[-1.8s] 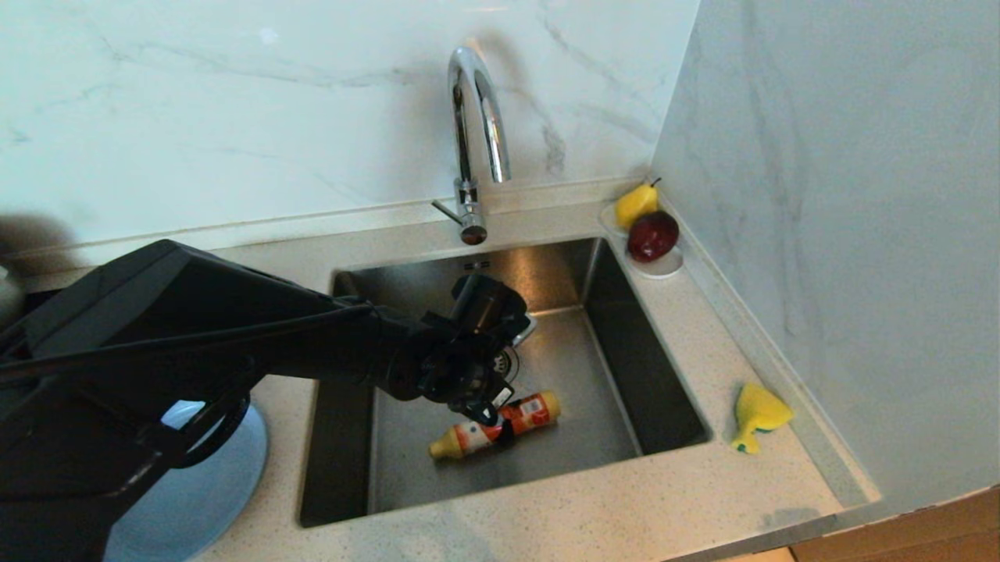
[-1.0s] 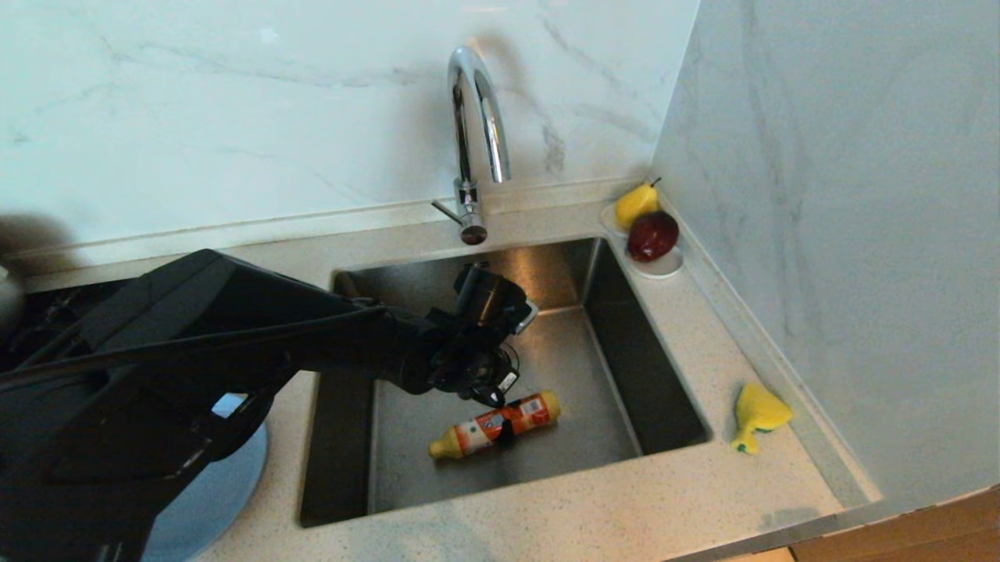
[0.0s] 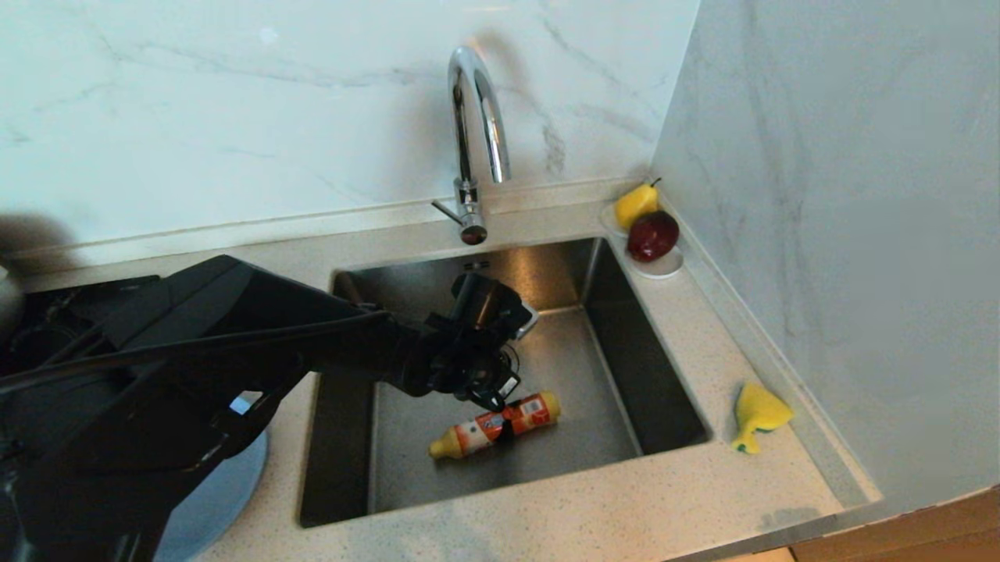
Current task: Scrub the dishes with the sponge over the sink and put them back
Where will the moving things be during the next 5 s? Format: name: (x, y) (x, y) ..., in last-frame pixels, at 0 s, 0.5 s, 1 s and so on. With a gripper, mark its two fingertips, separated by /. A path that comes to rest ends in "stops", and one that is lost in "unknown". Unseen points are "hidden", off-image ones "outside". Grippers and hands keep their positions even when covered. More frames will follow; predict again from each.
robot's left gripper: (486, 363)/(495, 371) (479, 371)/(509, 403) (479, 377)/(516, 418) (481, 380)/(520, 424) (481, 378)/(522, 421) (483, 374)/(524, 414) (483, 373)/(523, 412) (485, 375)/(525, 413) (485, 380)/(525, 418) stops

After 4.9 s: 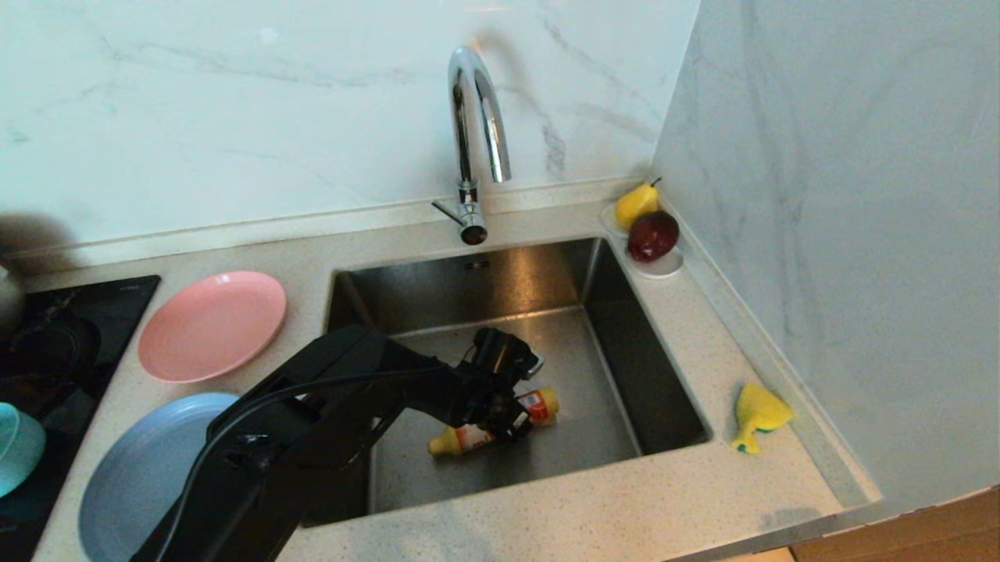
robot's left gripper: (486, 385)/(526, 423) (487, 387)/(527, 424) (488, 388)/(528, 426) (489, 390)/(528, 427) (489, 391)/(529, 429) (498, 402)/(521, 424) (500, 405)/(519, 422) (499, 402)/(518, 419) (499, 398)/(518, 415) (498, 399)/(518, 416) (482, 397)/(504, 414)

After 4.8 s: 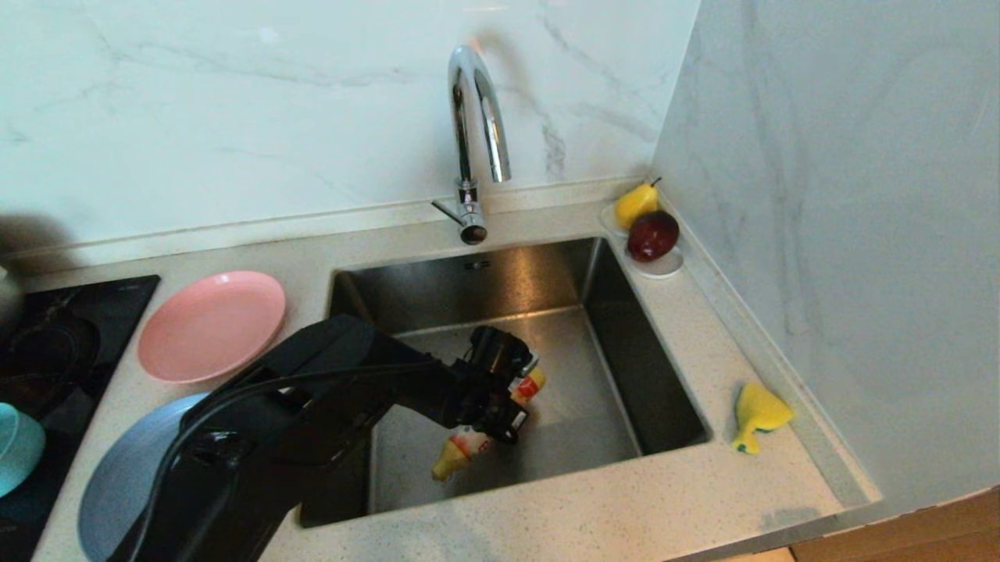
yellow dish soap bottle: (491, 421) (467, 415) (444, 408) (406, 403) (376, 392) (345, 389) (329, 388) (349, 408) (385, 432) (401, 432) (414, 431)
robot's left gripper: (492, 398)/(513, 415) (465, 396)/(490, 412) (445, 380)/(473, 394) (404, 375)/(435, 386) (380, 360)/(413, 368) (343, 357)/(379, 362) (313, 356)/(352, 355) (337, 400)/(375, 402) (370, 438)/(405, 443) (391, 449)/(422, 453) (396, 418)/(426, 421)

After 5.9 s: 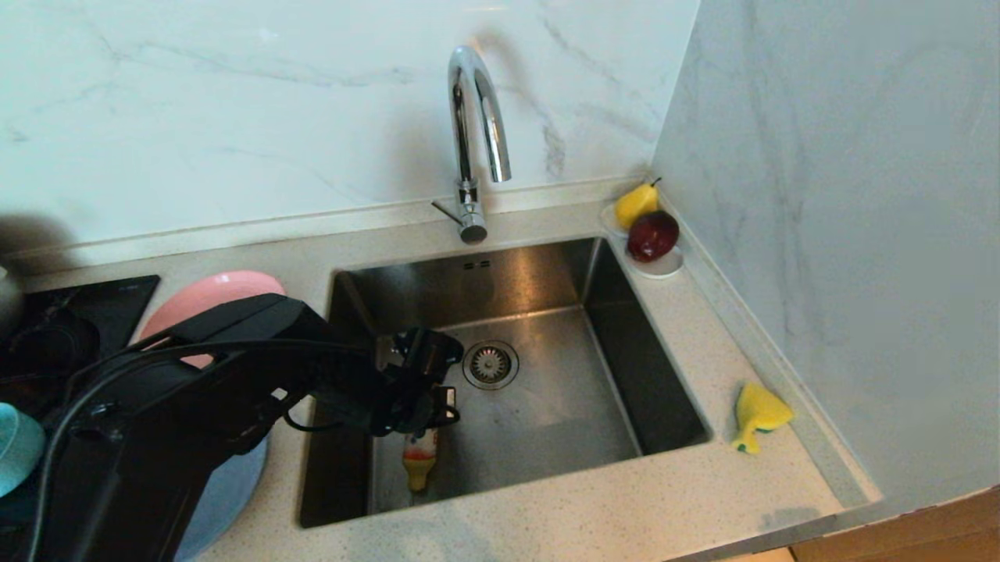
robot's left gripper: (408, 402)/(435, 402) (415, 401)/(440, 402) (416, 391)/(441, 392) (417, 391)/(441, 393) (420, 398)/(444, 401) (425, 402)/(448, 406) (430, 403)/(454, 406) (432, 403)/(455, 406) (428, 411)/(452, 415) (426, 413)/(456, 417) (418, 414)/(462, 421)

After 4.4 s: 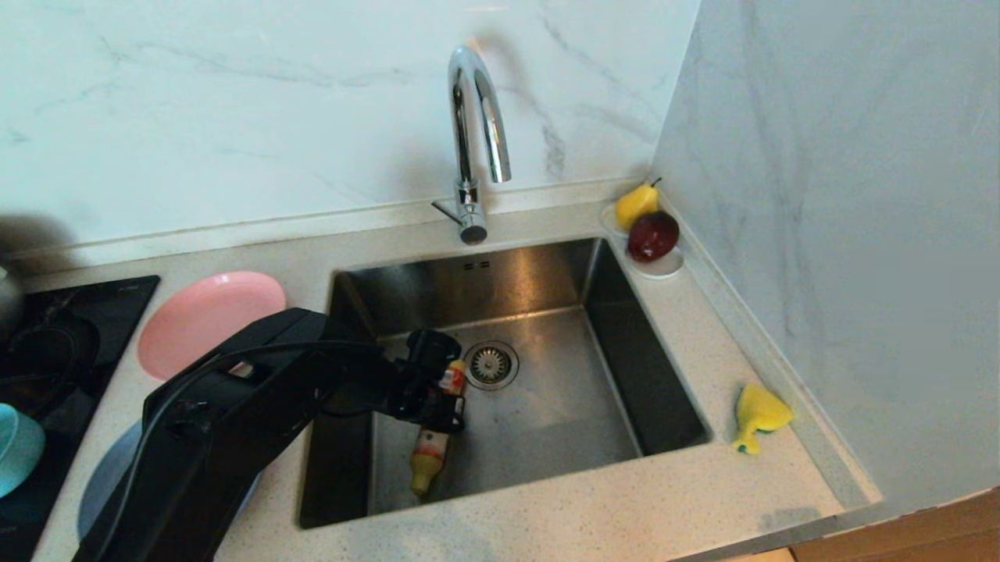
robot's left gripper: (427, 412)/(452, 416) (420, 413)/(462, 420) (416, 413)/(464, 421) (415, 414)/(465, 422) (424, 405)/(474, 411) (431, 392)/(480, 397) (434, 388)/(482, 393) (433, 387)/(481, 392) (429, 396)/(477, 404) (425, 398)/(473, 407) (420, 405)/(469, 416)

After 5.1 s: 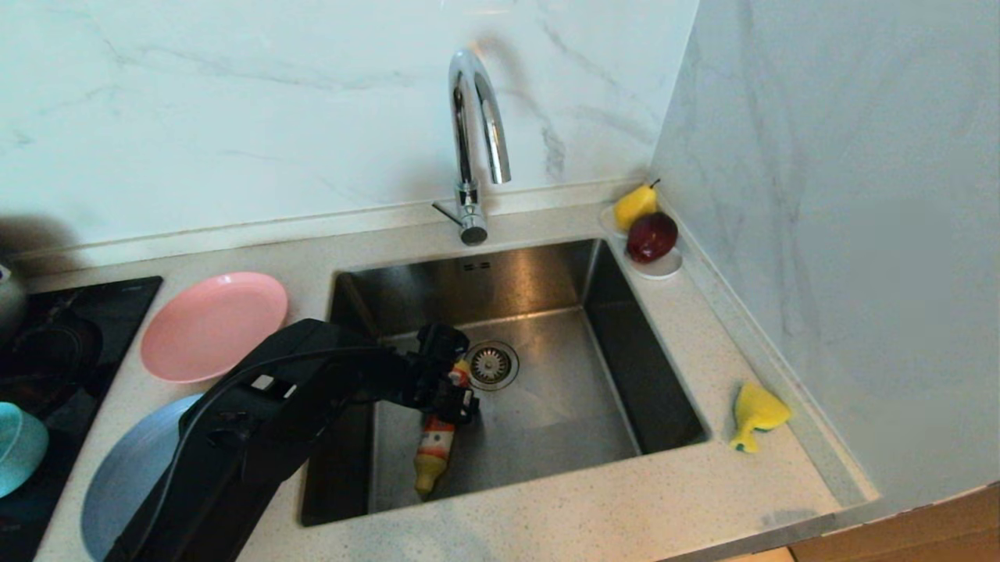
yellow dish soap bottle: (441, 428) (441, 426) (441, 426) (440, 426) (440, 426) (439, 426) (439, 417) (439, 407) (438, 392) (437, 360) (439, 332)
robot's left gripper: (419, 406)/(468, 417) (411, 414)/(461, 427) (413, 413)/(460, 425) (424, 416)/(448, 422) (425, 416)/(448, 422) (425, 416)/(449, 422) (427, 413)/(452, 417) (427, 396)/(452, 390) (421, 390)/(444, 377) (429, 364)/(449, 345) (433, 336)/(450, 314)

